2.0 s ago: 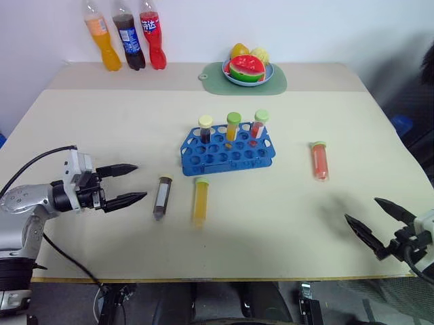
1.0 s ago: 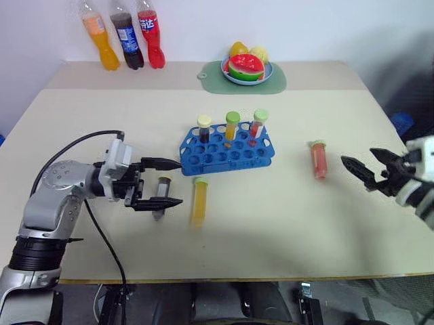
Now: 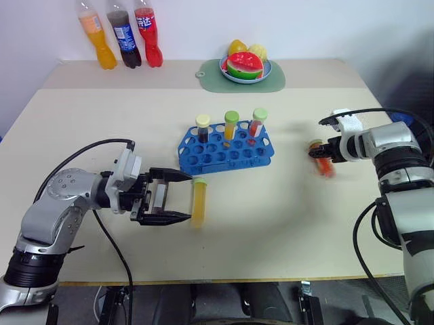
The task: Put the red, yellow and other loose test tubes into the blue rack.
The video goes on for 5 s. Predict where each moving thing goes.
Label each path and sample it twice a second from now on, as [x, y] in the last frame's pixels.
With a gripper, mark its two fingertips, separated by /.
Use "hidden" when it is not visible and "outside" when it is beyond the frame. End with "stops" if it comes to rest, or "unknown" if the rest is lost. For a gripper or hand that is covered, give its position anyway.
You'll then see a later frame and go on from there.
red test tube with green cap: [321, 158] [304, 148] [280, 135] [263, 131] [261, 138] [259, 144] [268, 145] [270, 146] stops
yellow test tube with green cap: [199, 202] [198, 202] [197, 202] [197, 203] [196, 203] [195, 203] [201, 203] [203, 202] [204, 202] [220, 181] [228, 159]
left gripper: [193, 177]/[192, 216] [195, 175]/[196, 212] [198, 171]/[201, 205] [194, 167]/[202, 197] [180, 159]/[195, 176] [167, 158]/[188, 164] [181, 178]/[205, 178] [189, 186]/[215, 189] [199, 188]/[215, 191] [222, 169]/[229, 173] [227, 148]/[235, 154]
right gripper: [309, 154]/[311, 150] [293, 143]/[300, 140] [271, 129]/[283, 126] [257, 126]/[274, 123] [263, 151]/[283, 140] [270, 173]/[294, 154] [274, 244]/[283, 212] [265, 231]/[277, 199] [267, 226]/[279, 196] [270, 214]/[285, 186] [273, 201]/[291, 178]

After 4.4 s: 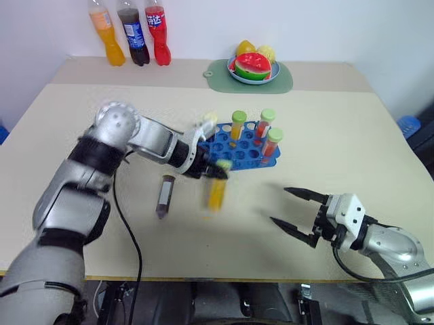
yellow test tube with green cap: [219, 186] [226, 164] [233, 141] [240, 139] [243, 152] [240, 152] [239, 152] [240, 152] [240, 152] [242, 152] [244, 152]
dark brown test tube with cream cap: [165, 195] [166, 195] [167, 196] [168, 196] [168, 196] [180, 196] [181, 196] [181, 197] [184, 200] [203, 158] [213, 136]
left gripper: [221, 173]/[228, 177] [226, 152]/[234, 158] [231, 130]/[240, 138] [238, 125]/[249, 140] [245, 130]/[260, 157] [186, 104]/[208, 110] [173, 171]/[181, 175] [174, 189]/[196, 193] [183, 190]/[194, 194] [202, 147]/[210, 154] [211, 126]/[220, 135]
right gripper: [270, 217]/[283, 188] [272, 204]/[290, 179] [275, 191]/[296, 171] [276, 186]/[299, 167] [276, 184]/[300, 165] [273, 185]/[296, 165] [275, 203]/[292, 179] [271, 200]/[289, 177] [274, 200]/[292, 177] [275, 197]/[294, 175] [276, 196]/[297, 175]

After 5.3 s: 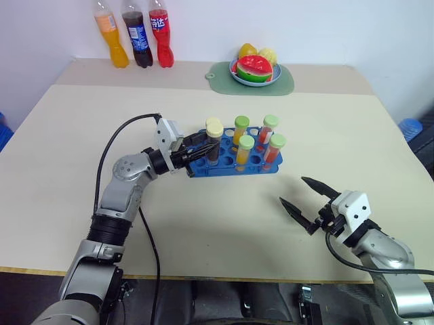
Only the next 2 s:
dark brown test tube with cream cap: [214, 144] [214, 143] [214, 144] [213, 148] [213, 152]
left gripper: [212, 133]/[220, 142] [213, 132]/[221, 142] [210, 134]/[220, 145] [203, 138]/[216, 154] [197, 142]/[212, 162]

